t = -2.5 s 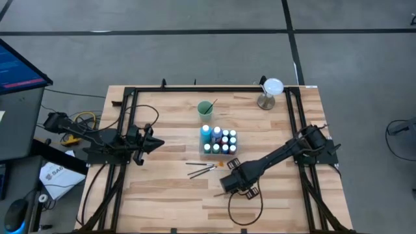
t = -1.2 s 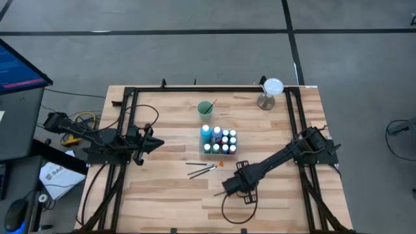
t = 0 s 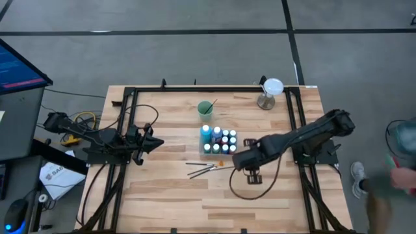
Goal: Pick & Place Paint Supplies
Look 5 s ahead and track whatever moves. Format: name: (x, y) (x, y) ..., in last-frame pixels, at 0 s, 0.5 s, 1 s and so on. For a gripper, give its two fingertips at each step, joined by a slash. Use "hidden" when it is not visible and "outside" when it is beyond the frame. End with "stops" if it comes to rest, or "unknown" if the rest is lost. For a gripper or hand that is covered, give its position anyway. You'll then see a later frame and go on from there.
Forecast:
slim dark paintbrush: (232, 167) (233, 134) (226, 108) (219, 106) (215, 105) (208, 106) (204, 106) stops
robot's right gripper: (244, 166)/(244, 166) (244, 129)/(244, 129) (243, 103)/(243, 103) (234, 96)/(234, 96) (230, 97)/(230, 97) (228, 97)/(227, 96) (220, 110)/(220, 102) (236, 161)/(235, 153) (229, 175)/(230, 168) (220, 171)/(222, 164) (218, 167)/(221, 161)

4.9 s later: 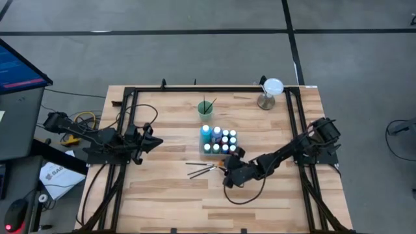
orange-bristled fan brush: (205, 169) (205, 169) (205, 169) (205, 169) (205, 169) (205, 169) (203, 171) (199, 175) (199, 178) (207, 176) (210, 158)
black flat paintbrush: (203, 172) (203, 172) (203, 172) (203, 172) (203, 172) (203, 172) (202, 175) (199, 181) (196, 189) (194, 199) (191, 207)
robot's right gripper: (218, 168)/(221, 162) (219, 165)/(221, 159) (217, 166)/(220, 160) (218, 168)/(221, 162) (221, 169)/(225, 163) (219, 168)/(222, 163) (222, 168)/(222, 167) (217, 177)/(217, 177) (215, 180)/(215, 180) (222, 173)/(222, 173) (222, 152)/(222, 152)

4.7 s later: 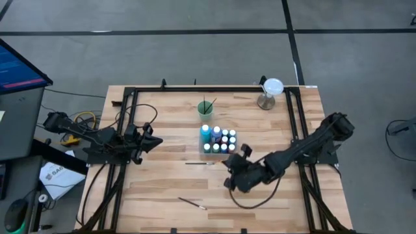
orange-bristled fan brush: (211, 175) (210, 146) (211, 112) stops
black flat paintbrush: (193, 203) (190, 210) stops
robot's right gripper: (222, 164)/(222, 164) (222, 141)/(222, 141) (224, 108)/(224, 108) (226, 96)/(226, 96) (219, 104)/(219, 104) (212, 111)/(216, 105) (218, 154)/(220, 148) (218, 172)/(220, 166) (210, 170)/(213, 163) stops

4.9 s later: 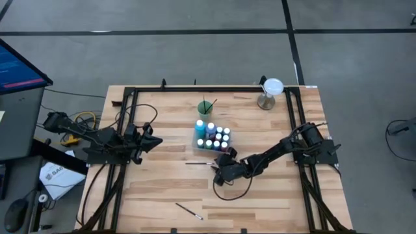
black round paintbrush: (200, 164) (200, 164) (207, 147) (216, 126) (220, 113) (217, 114) (219, 108) (217, 105) (212, 106) stops
robot's right gripper: (211, 167)/(214, 161) (214, 171)/(214, 170) (209, 177)/(209, 177) (220, 138)/(220, 138) (230, 118)/(230, 118) (227, 121)/(227, 121) (229, 114)/(229, 114) (233, 110)/(233, 110) (224, 110)/(224, 110) (222, 109)/(222, 109) (221, 106)/(221, 106)

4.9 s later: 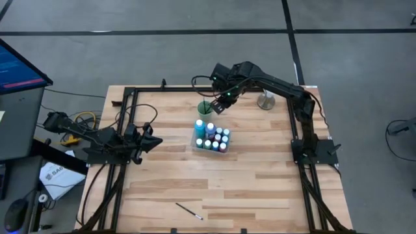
robot's right gripper: (222, 107)/(222, 107) (221, 107)/(221, 107) (222, 107)/(222, 107) (222, 108)/(222, 108) (221, 110)/(221, 110) (218, 111)/(220, 109) (222, 116)/(224, 113) (218, 187)/(220, 182) (206, 211)/(208, 203) (202, 219)/(204, 210) (202, 217)/(204, 209)

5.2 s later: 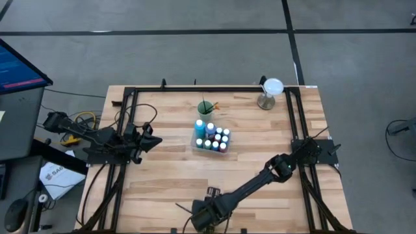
black flat paintbrush: (189, 211) (189, 211) (188, 211) (188, 213) (192, 218) (198, 220) (198, 221) (198, 221) (197, 219) (196, 210) (207, 183)
robot's right gripper: (203, 213)/(204, 206) (197, 218)/(200, 208) (200, 223)/(203, 214) (204, 215)/(205, 213) (206, 208)/(206, 208) (209, 194)/(209, 194) (204, 213)/(200, 207) (206, 209)/(200, 202) (210, 205)/(207, 202) (207, 203)/(207, 203) (208, 182)/(208, 182)

